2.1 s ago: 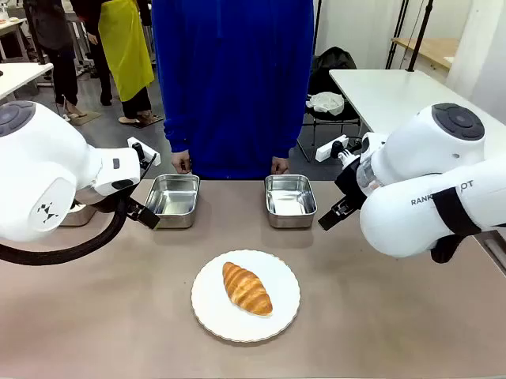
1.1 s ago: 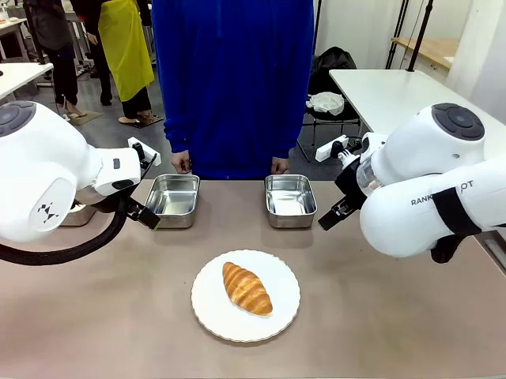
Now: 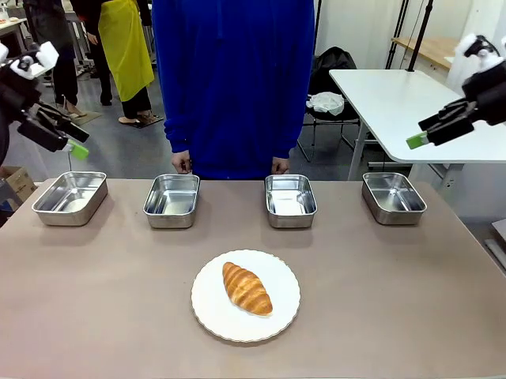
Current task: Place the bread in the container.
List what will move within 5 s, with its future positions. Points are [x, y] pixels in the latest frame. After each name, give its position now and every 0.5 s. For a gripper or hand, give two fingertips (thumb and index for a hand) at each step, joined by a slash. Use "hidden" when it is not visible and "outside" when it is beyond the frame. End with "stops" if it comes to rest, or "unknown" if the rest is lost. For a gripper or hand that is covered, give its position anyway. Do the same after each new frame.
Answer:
hand on the left: [188, 171]/[183, 170] [188, 171]/[183, 170] [187, 171]/[182, 170] [186, 171]/[181, 170] [186, 171]/[180, 170] [187, 171]/[181, 170] [188, 171]/[183, 170] [188, 172]/[182, 170] [187, 172]/[182, 171] [160, 169]/[155, 167] [134, 164]/[126, 167]
robot's left gripper: [88, 156]/[89, 139] [83, 160]/[86, 141] [15, 135]/[28, 117] outside/[5, 115] outside/[2, 124] outside/[3, 136] stops
robot's right gripper: [420, 130]/[409, 145] [420, 131]/[410, 146] [472, 102]/[470, 111] [489, 105]/[489, 110] [497, 113]/[499, 118] [497, 123]/[498, 127] stops

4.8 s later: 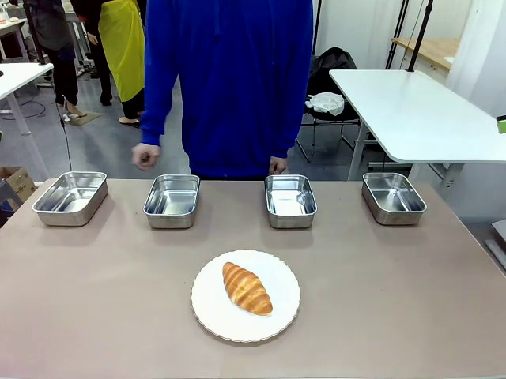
hand on the left: [144, 167]/[138, 165] [119, 161]/[106, 169] [105, 157]/[87, 172] stops
hand on the right: [270, 174]/[276, 172] [273, 172]/[279, 172] [281, 171]/[286, 171] [291, 172]/[296, 171] [292, 171]/[296, 171] [283, 172]/[287, 171] [278, 172]/[283, 171] stops
robot's left gripper: outside/[2, 136] outside/[2, 136] outside/[2, 136] outside/[2, 136] outside/[2, 136] outside/[4, 117] [98, 125]/[85, 129] [168, 167]/[138, 167] [200, 187]/[163, 185] [259, 231]/[211, 230] [259, 231]/[211, 230]

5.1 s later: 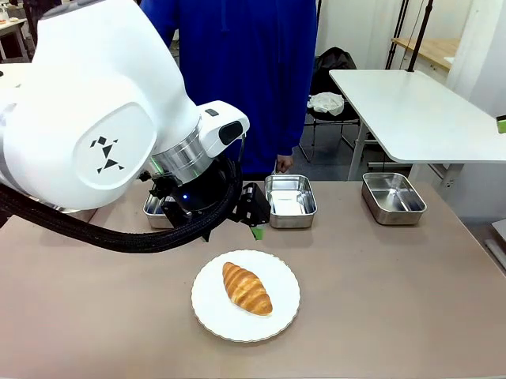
golden croissant: [247, 289] [247, 289] [247, 289] [247, 289] [247, 289] [247, 289] [248, 289] [248, 288] [248, 287] [204, 231] [159, 201]
robot's left gripper: [259, 231]/[211, 230] [265, 237]/[215, 240] [277, 250]/[228, 263] [274, 267]/[233, 289] [268, 280]/[230, 301] [267, 283]/[232, 305] [264, 289]/[238, 305] [262, 290]/[240, 305] [260, 290]/[243, 301] [228, 239]/[209, 247] [137, 189]/[115, 190]

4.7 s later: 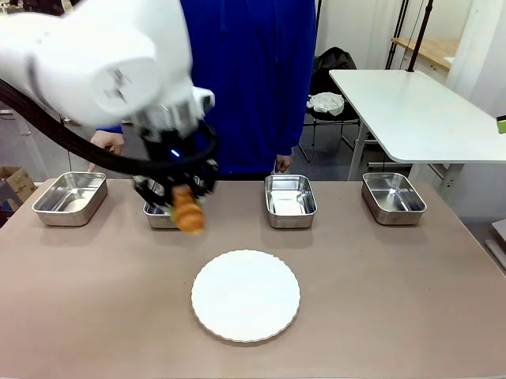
golden croissant: [186, 208] [140, 195] [95, 182] [73, 177] [70, 180] [71, 187] [71, 197] [75, 199] [78, 201] stops
hand on the left: [104, 155]/[88, 171] [104, 155]/[88, 171] [104, 155]/[88, 171] [105, 156]/[88, 171] [106, 156]/[88, 171] [106, 155]/[88, 171] [105, 155]/[88, 171] [104, 153]/[92, 166] [104, 151]/[97, 161] [121, 153]/[116, 160] [149, 159]/[144, 163]
robot's left gripper: [200, 212]/[179, 217] [102, 187]/[82, 187] [106, 188]/[86, 187] [88, 180]/[71, 181] [85, 184]/[70, 185] [90, 183]/[64, 184] [87, 178]/[54, 179] [87, 176]/[53, 177] [87, 176]/[54, 178] [74, 169]/[38, 171] [41, 175]/outside

